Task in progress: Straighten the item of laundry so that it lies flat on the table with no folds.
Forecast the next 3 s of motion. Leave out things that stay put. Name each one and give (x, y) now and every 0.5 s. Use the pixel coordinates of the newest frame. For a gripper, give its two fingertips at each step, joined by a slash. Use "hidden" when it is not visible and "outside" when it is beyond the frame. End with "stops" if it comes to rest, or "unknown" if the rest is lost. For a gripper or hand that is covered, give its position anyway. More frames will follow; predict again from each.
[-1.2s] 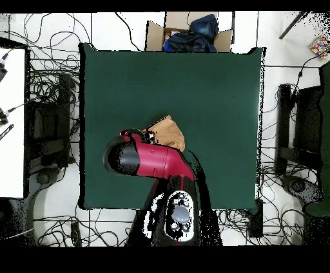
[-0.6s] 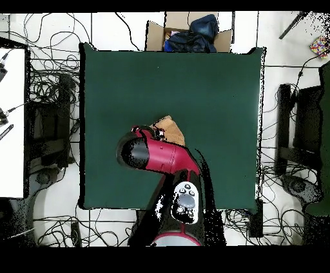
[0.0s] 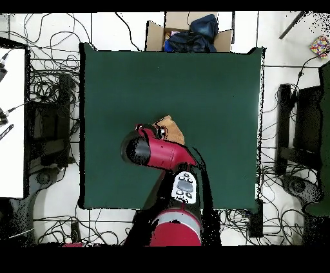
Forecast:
gripper: (151, 126)/(161, 126) (155, 127)/(164, 128) (156, 126)/(165, 128) (158, 128)/(158, 128) (154, 128)/(154, 128) (156, 131)/(156, 131) (190, 131)/(190, 131)

